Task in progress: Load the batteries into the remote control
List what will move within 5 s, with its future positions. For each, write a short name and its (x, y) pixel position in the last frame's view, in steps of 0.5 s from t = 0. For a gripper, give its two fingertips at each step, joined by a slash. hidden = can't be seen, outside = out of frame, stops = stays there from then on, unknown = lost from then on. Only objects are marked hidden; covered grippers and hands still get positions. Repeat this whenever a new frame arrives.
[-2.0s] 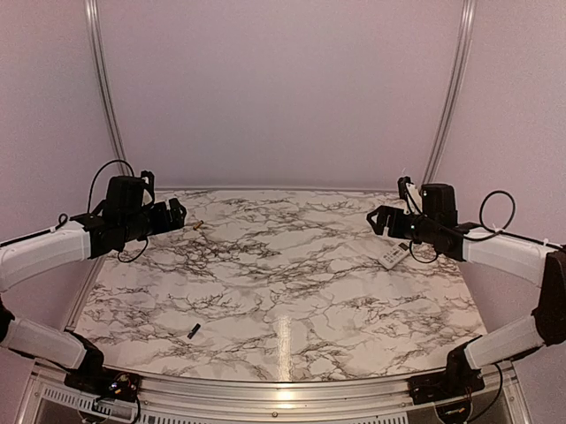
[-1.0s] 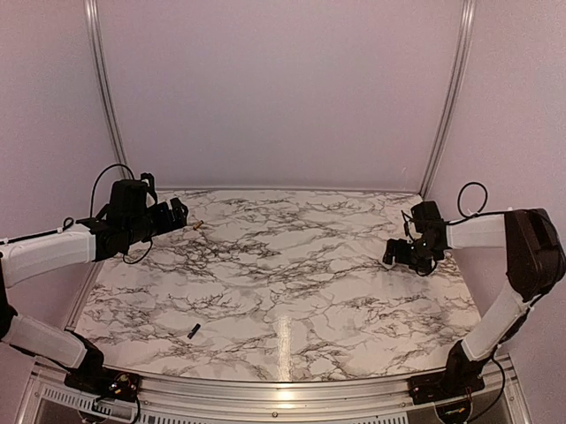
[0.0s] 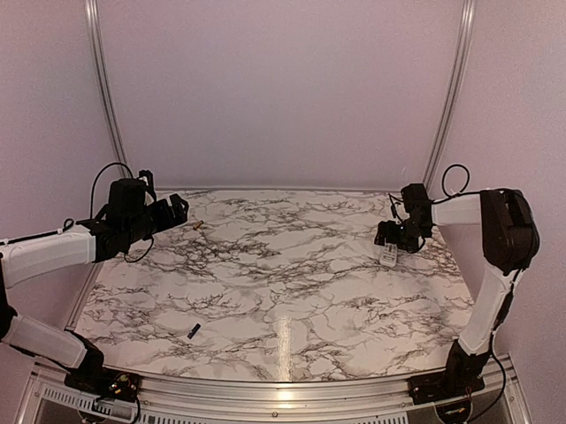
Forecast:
white remote control: (389, 252) (387, 252) (377, 242) (356, 207) (298, 171) (276, 174) (270, 171) (271, 170) (269, 176) (265, 183) (273, 194)
white battery cover with label: hidden hidden hidden hidden hidden hidden hidden hidden (264, 186) (260, 192) (267, 202)
robot's left gripper: (158, 215)/(187, 204) (153, 209)/(182, 197) (157, 209)/(185, 197) (170, 202)/(194, 197) (219, 193)/(230, 204) (260, 199)/(268, 217) (273, 194)/(282, 209) (278, 185)/(284, 195) (272, 192)/(282, 201) (261, 199)/(276, 207) (269, 211)/(286, 220)
robot's right gripper: (376, 242)/(399, 247) (379, 251)/(400, 252) (372, 252)/(385, 251) (347, 202)/(357, 204) (292, 171)/(292, 170) (268, 174)/(263, 172) (268, 171)/(261, 169) (269, 170)/(262, 167) (273, 168)/(271, 162) (272, 178)/(287, 175) (269, 183)/(282, 181)

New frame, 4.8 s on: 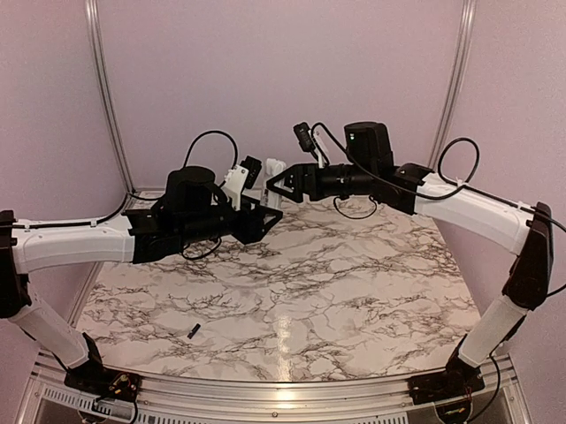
white remote control: (272, 192) (274, 196) (283, 210) (291, 238) (285, 263) (280, 272) (280, 274) stops
white battery cover with label: (266, 200) (269, 205) (278, 219) (287, 248) (283, 272) (278, 281) (278, 282) stops
robot's left gripper: (265, 206)/(281, 215) (268, 212)/(285, 222) (258, 213)/(283, 229) (238, 232)/(257, 262) (264, 273)/(270, 301) (273, 278)/(276, 301) (274, 277)/(277, 300) (276, 279)/(278, 304) (276, 278)/(277, 300) (271, 265)/(274, 287) (276, 279)/(277, 305)
robot's right gripper: (267, 186)/(283, 183) (271, 184)/(281, 182) (284, 196)/(287, 196) (287, 222)/(289, 222) (278, 251)/(279, 252) (273, 259)/(274, 260) (273, 261)/(275, 262) stops

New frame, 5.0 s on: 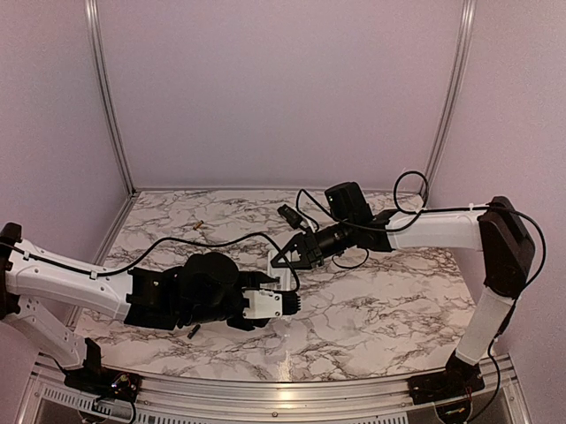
white remote control: (279, 277) (279, 276) (279, 277) (279, 280) (279, 280) (279, 280) (279, 279) (278, 276) (279, 274) (282, 272) (290, 273)
white battery cover with label: (277, 286) (278, 286) (278, 287) (278, 289) (278, 289) (278, 289) (277, 288) (276, 285) (277, 284) (279, 283) (256, 336)
robot's right gripper: (273, 264)/(274, 266) (273, 264)/(274, 265) (273, 265)/(275, 266) (272, 267)/(274, 268) (273, 268)/(274, 269) (273, 269)/(274, 270) (272, 266)/(273, 268) (271, 263)/(273, 265) (270, 262)/(272, 264) (276, 256)/(278, 258) (284, 255)/(286, 257)

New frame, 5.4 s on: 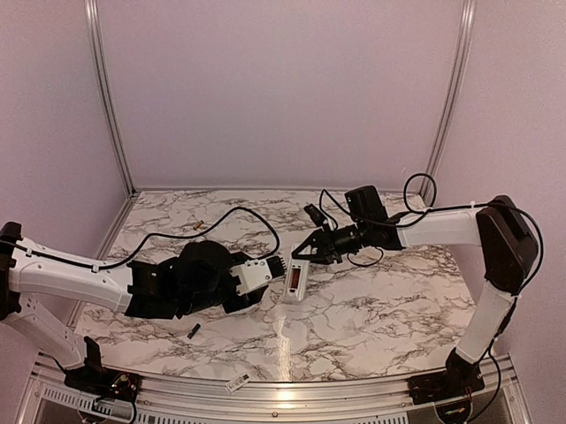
white remote control: (297, 274) (298, 274) (299, 273) (299, 272) (302, 270) (306, 267) (308, 267) (308, 267) (308, 268) stops
white battery cover with label: (238, 382) (237, 381) hidden hidden hidden (237, 371) (237, 371) hidden hidden hidden (236, 322)
robot's left gripper: (257, 262)/(266, 286) (240, 314)/(251, 334) (229, 375)/(238, 395) (229, 375)/(236, 390) (232, 366)/(237, 376) (237, 317)/(249, 330) (229, 354)/(240, 375) (227, 357)/(235, 373) (234, 322)/(241, 330) (224, 293)/(242, 306) (177, 296)/(198, 300)
robot's right gripper: (294, 255)/(296, 257) (295, 256)/(297, 258) (296, 255)/(298, 256) (297, 255)/(299, 256) (298, 253)/(301, 254) (305, 249)/(307, 251) (306, 249)/(308, 251) (306, 250)/(308, 251) (306, 252)/(308, 254) stops

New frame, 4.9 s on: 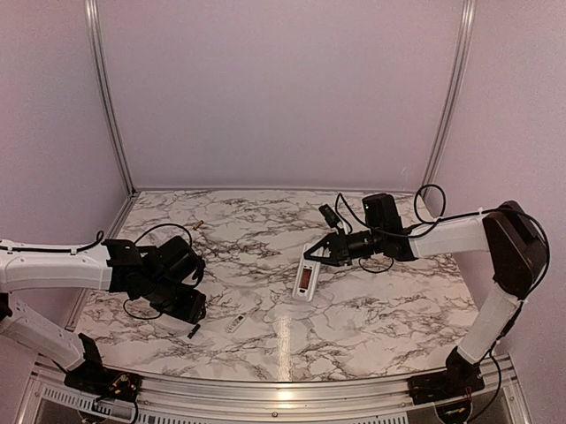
white remote control: (307, 273) (307, 271) (307, 271) (307, 271) (309, 270) (326, 265) (345, 263) (349, 263) (348, 265) (346, 267) (325, 261)
gold battery: (198, 225) (198, 225) (198, 225) (198, 225) (199, 227) (205, 232) hidden hidden hidden (281, 296) (282, 296)
robot's left gripper: (184, 308)/(204, 314) (173, 236)/(194, 233) (191, 208)/(205, 207) (195, 217)/(206, 218) (199, 222)/(204, 222) (225, 239)/(227, 240) (275, 268)/(276, 270) (291, 285)/(291, 288) (291, 294)/(291, 300) (287, 284)/(288, 299) (263, 266)/(270, 285)
robot's right gripper: (306, 256)/(307, 257) (305, 254)/(307, 256) (305, 254)/(307, 256) (305, 254)/(307, 256) (306, 255)/(307, 257) (322, 248)/(323, 249) (349, 244)/(351, 246) (351, 244)/(352, 246) (350, 247)/(352, 249) (348, 251)/(350, 253) (327, 245)/(329, 247)

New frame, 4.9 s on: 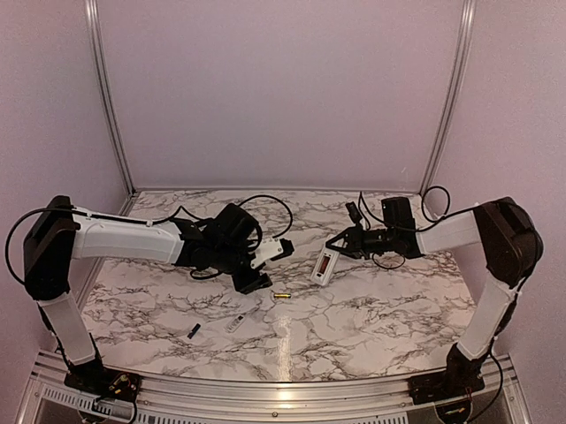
white remote control: (327, 261) (310, 262) (303, 266) (301, 267) (301, 271) (299, 279) (298, 280) (306, 279) (322, 268) stops
robot's left gripper: (263, 266)/(270, 285) (264, 274)/(273, 292) (266, 286)/(274, 305) (268, 283)/(276, 300) (269, 275)/(277, 291) (266, 272)/(275, 287) (269, 275)/(277, 289) (259, 263)/(271, 276) (267, 270)/(282, 278) (275, 287)/(284, 291) (272, 290)/(285, 297)
robot's right gripper: (327, 245)/(329, 247) (309, 246)/(311, 247) (301, 250)/(303, 252) (299, 252)/(302, 253) (300, 256)/(302, 257) (297, 263)/(299, 265) (295, 265)/(297, 266) (305, 263)/(307, 265) (322, 252)/(324, 253) stops

